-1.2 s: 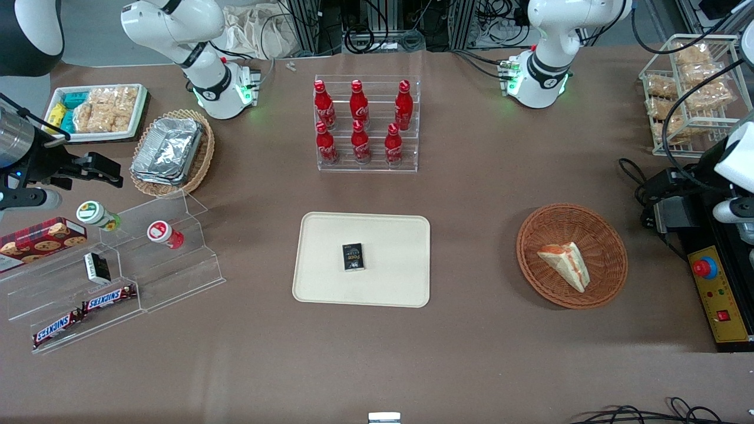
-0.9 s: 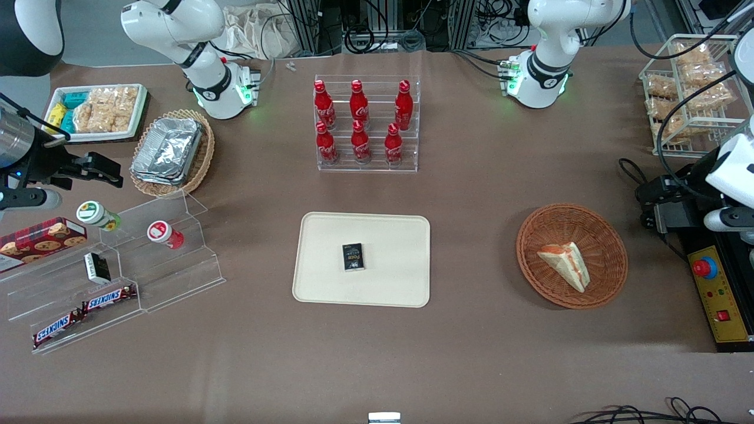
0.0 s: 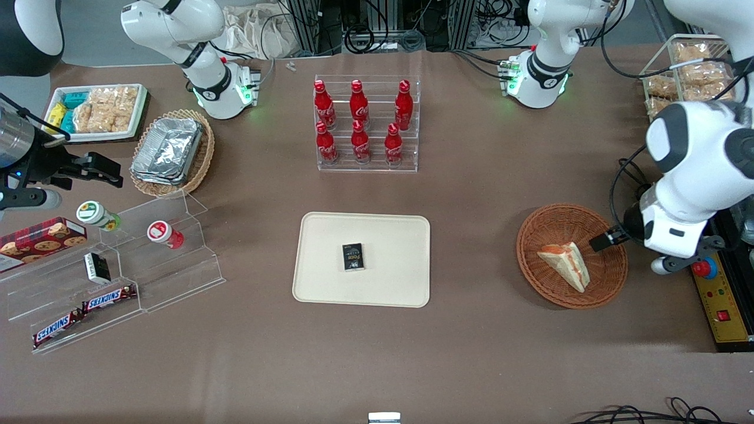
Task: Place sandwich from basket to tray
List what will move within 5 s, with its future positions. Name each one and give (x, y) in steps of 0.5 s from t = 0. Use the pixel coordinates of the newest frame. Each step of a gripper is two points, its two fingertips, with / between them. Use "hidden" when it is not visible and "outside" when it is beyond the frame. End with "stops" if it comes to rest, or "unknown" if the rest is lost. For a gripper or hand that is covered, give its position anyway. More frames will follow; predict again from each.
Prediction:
wrapped triangular sandwich: (567, 264) (567, 264) (567, 264) (567, 264) (572, 264) (587, 241) (577, 233) (548, 235) (497, 242) (452, 252) (416, 259)
gripper: (597, 254)/(629, 237) (563, 275)/(586, 254) (563, 272)/(587, 252) (560, 271)/(580, 254) (572, 268)/(581, 260) (591, 248)/(599, 241) (574, 237)/(583, 231) (549, 231)/(556, 229) (488, 236)/(495, 235) (437, 253)/(443, 253) (413, 254)/(419, 255)

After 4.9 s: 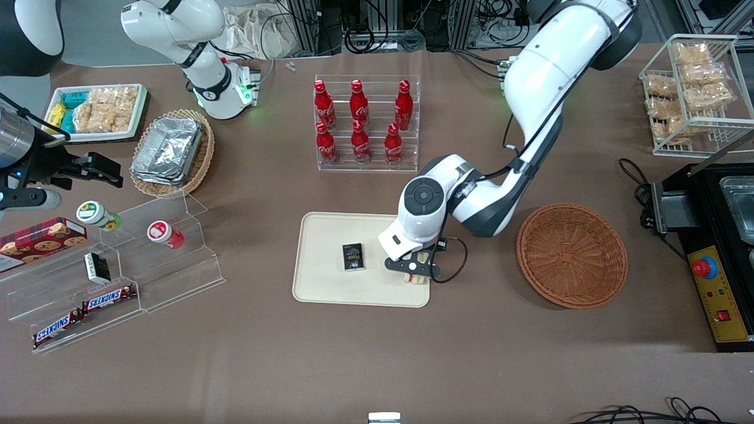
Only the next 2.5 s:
gripper: (414, 253)/(420, 254) (410, 256)/(420, 258) (399, 253)/(430, 258) (424, 238)/(459, 242) (489, 231)/(529, 236) (558, 217)/(604, 221)

